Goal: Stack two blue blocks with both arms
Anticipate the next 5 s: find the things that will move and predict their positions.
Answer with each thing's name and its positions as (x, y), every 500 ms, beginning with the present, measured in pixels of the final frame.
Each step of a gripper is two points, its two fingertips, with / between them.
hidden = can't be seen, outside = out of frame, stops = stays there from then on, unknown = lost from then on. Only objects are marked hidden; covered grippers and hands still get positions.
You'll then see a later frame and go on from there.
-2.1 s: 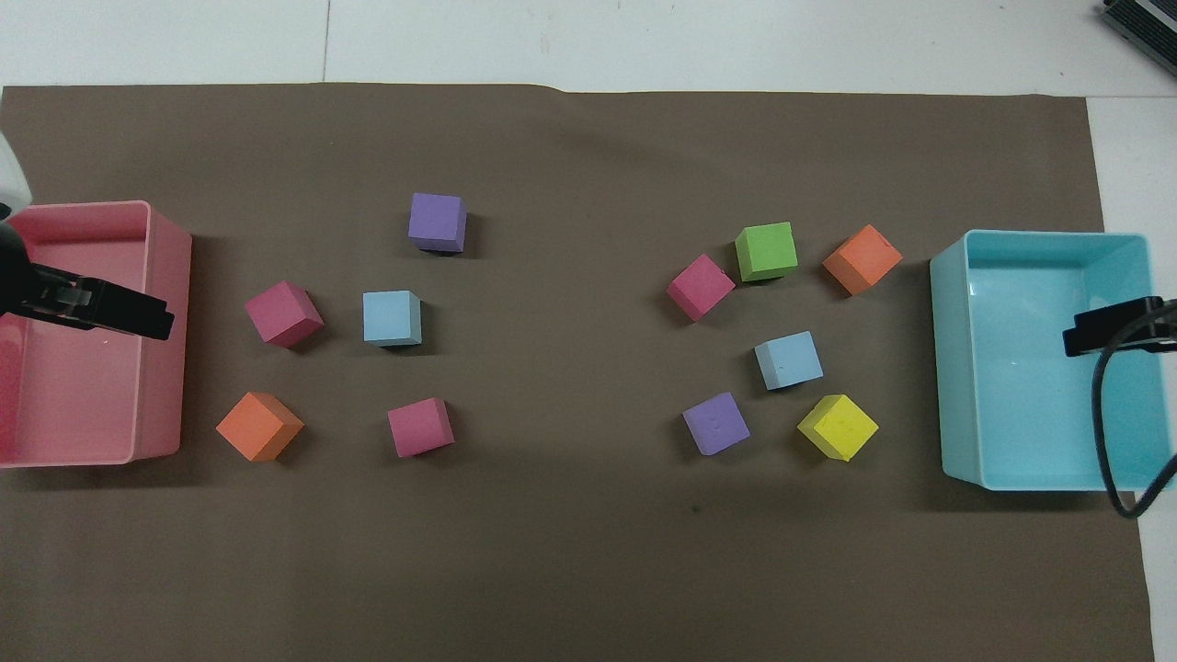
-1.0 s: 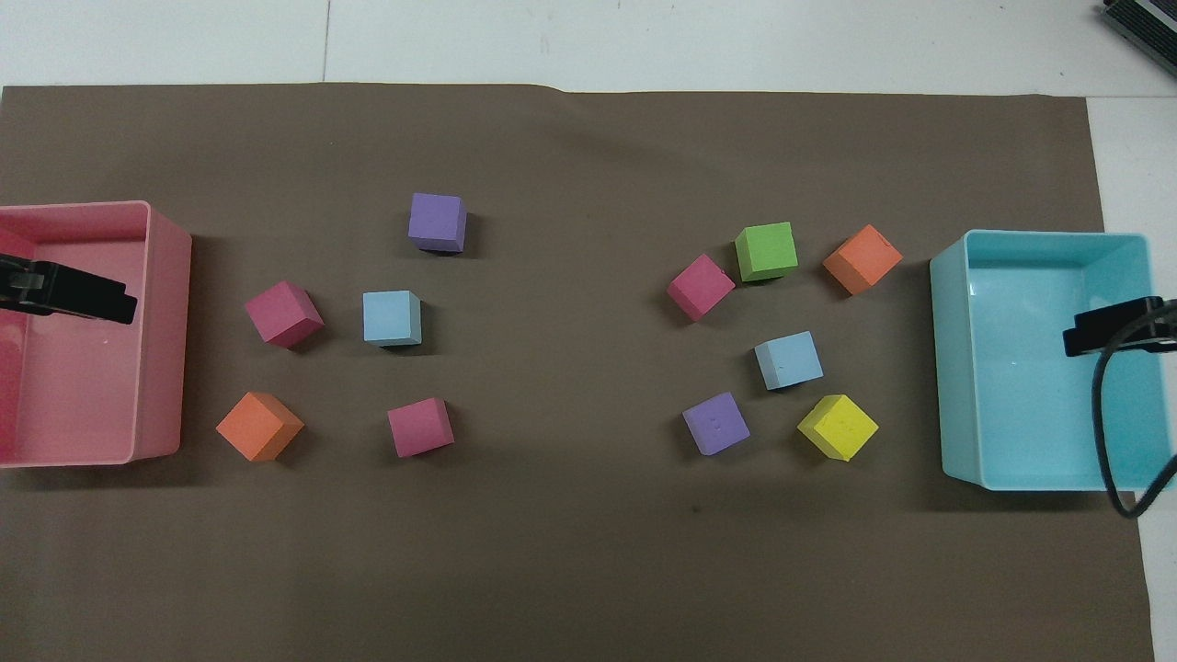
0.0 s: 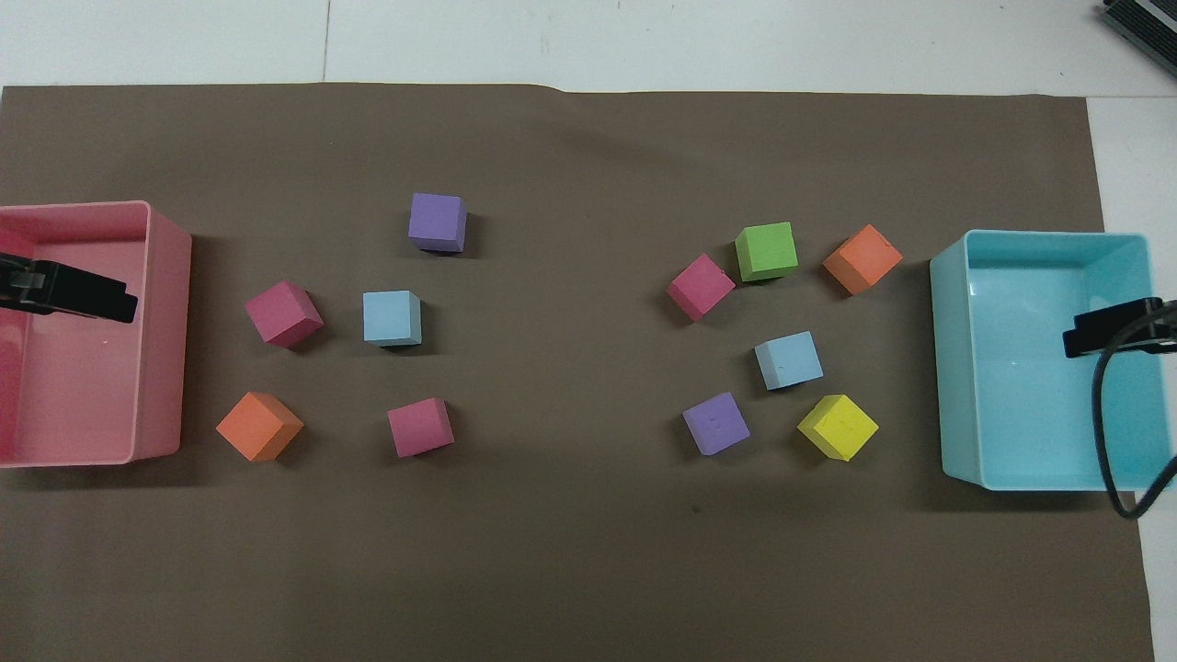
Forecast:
robot's right gripper: outside/(1074, 344) outside/(1080, 346) (1174, 330)/(1066, 333) (1055, 305)/(957, 318) (951, 317)/(868, 338) (872, 327)/(802, 348) (843, 345)/(777, 361) (819, 350)/(757, 363) (822, 367)/(761, 379) (808, 369)/(771, 377) (823, 344)/(783, 348)

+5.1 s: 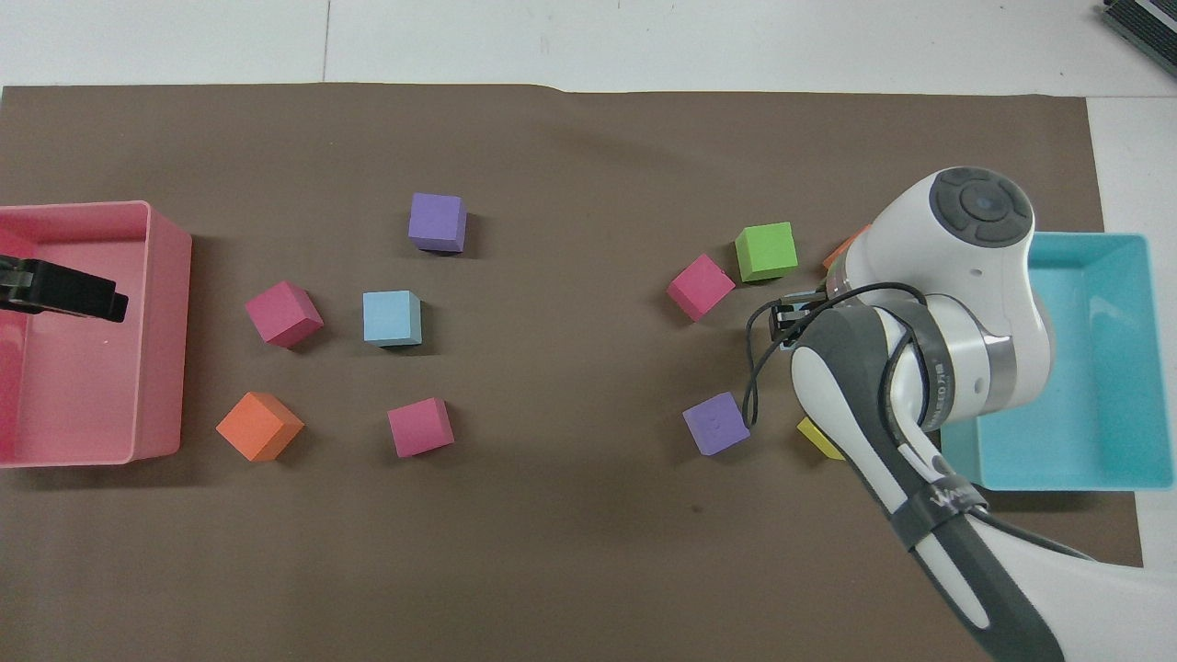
robot's left gripper: (112, 306)/(3, 295) (112, 306)/(3, 295) (113, 306)/(4, 295) (113, 306)/(4, 295) (113, 306)/(4, 295) (116, 306)/(7, 294) (123, 303)/(15, 289) (134, 284)/(28, 271) (180, 263)/(81, 254) (294, 276)/(207, 266) (353, 293)/(275, 283)
robot's right gripper: (826, 336)/(786, 339) (772, 319)/(729, 320) (671, 323)/(629, 322) (603, 342)/(564, 341) (586, 349)/(548, 348) (585, 362)/(548, 364) (587, 366)/(550, 367) (585, 370)/(549, 369) (601, 360)/(536, 358) (670, 296)/(597, 284) (838, 255)/(756, 235)

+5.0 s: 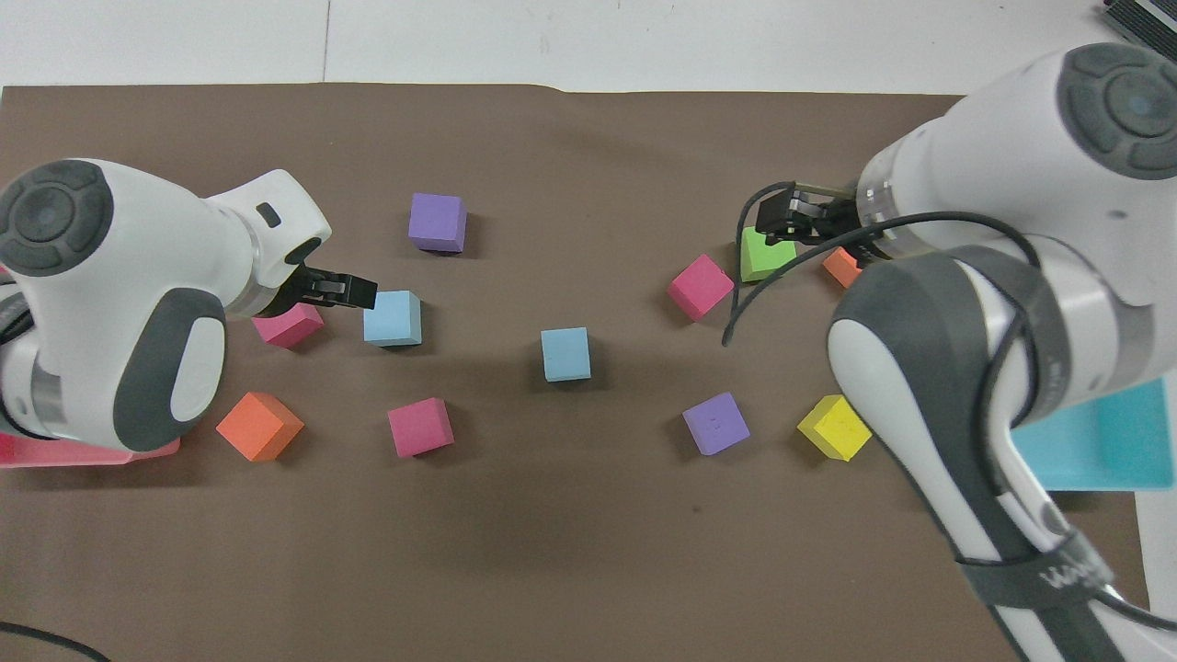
light blue block: (392, 318) (392, 318) (392, 318) (392, 318) (392, 318) (392, 318) (394, 317) (389, 310) (397, 304) (465, 311) (532, 325)
robot's left gripper: (359, 294)/(282, 285) (398, 302)/(328, 295) (406, 307)/(339, 301) (414, 307)/(348, 303) (422, 312)/(357, 312) (421, 315)/(363, 318) (412, 316)/(373, 317) (405, 305)/(364, 305) (417, 303)/(372, 302) (486, 310)/(440, 307) (559, 323)/(514, 322)
robot's right gripper: (852, 257)/(769, 236) (1044, 296)/(949, 274) (1118, 323)/(1019, 305) (1130, 345)/(1030, 327) (1159, 345)/(1052, 329) stops

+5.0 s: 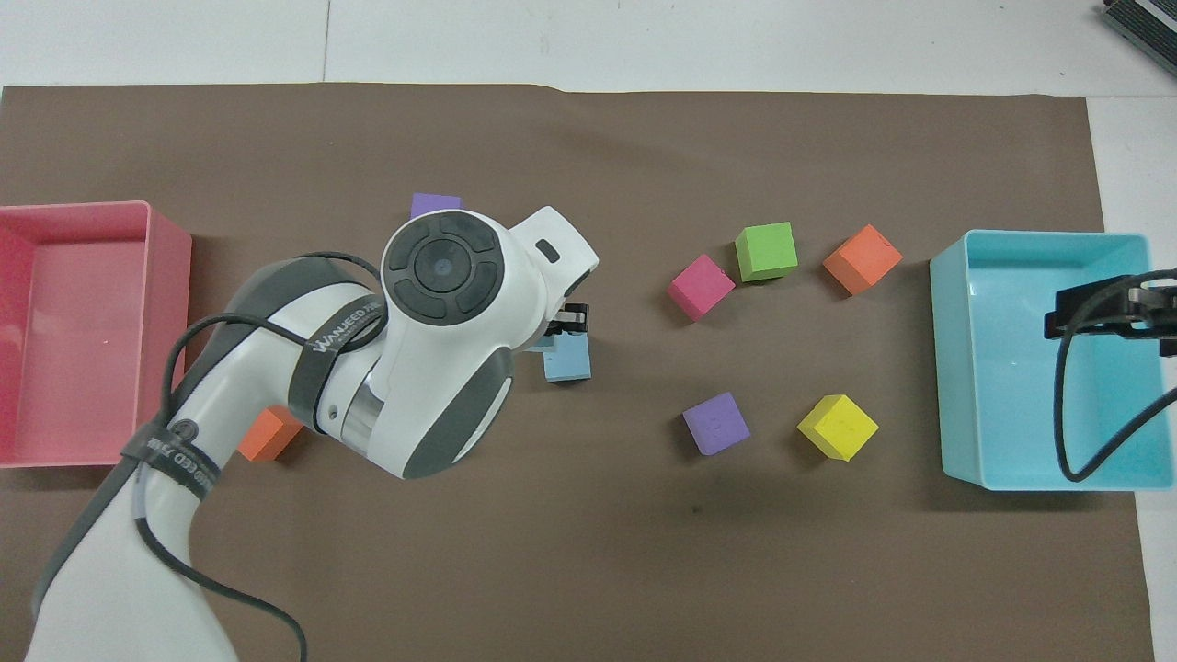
light blue block: (530, 324) (562, 340) (576, 360) (571, 357) stops
robot's left gripper: (555, 322)/(509, 320) (584, 341)/(540, 341) (595, 359)/(553, 361) (591, 356)/(548, 358) (590, 352)/(548, 355) (587, 351)/(545, 354) (588, 351)/(545, 354) (595, 349)/(537, 354) (600, 346)/(528, 351) (495, 331)/(410, 333) (381, 327)/(290, 316)

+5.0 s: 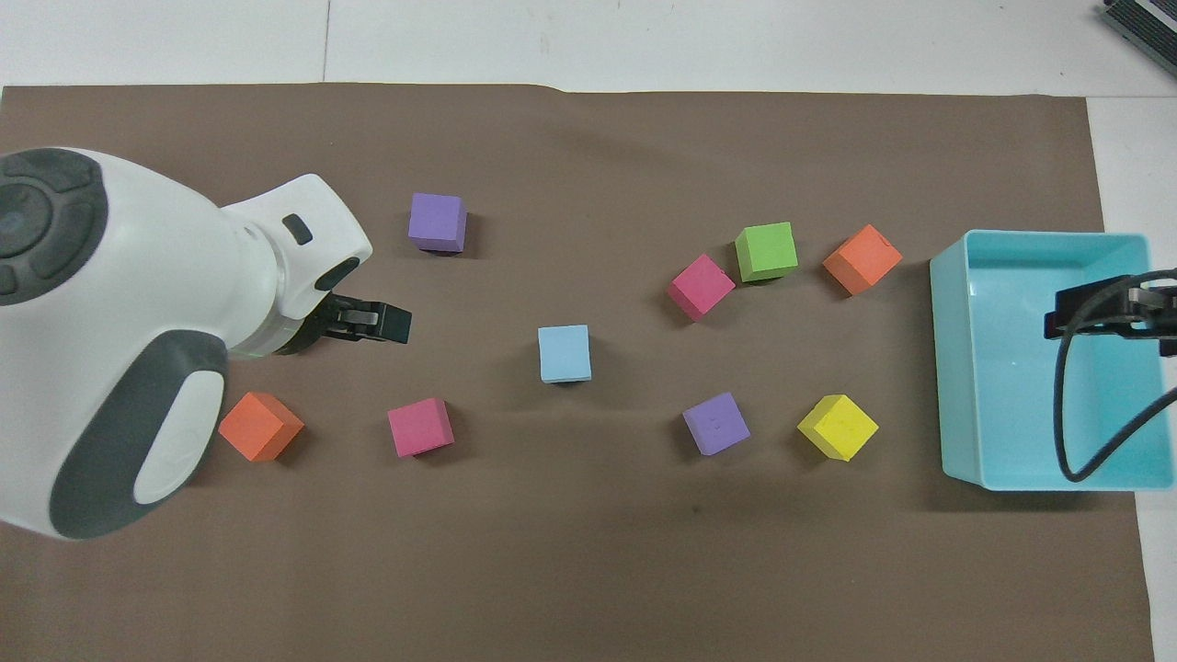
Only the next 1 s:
robot's left gripper: (389, 325)/(299, 315) (223, 331)/(121, 311) (165, 326)/(59, 309)

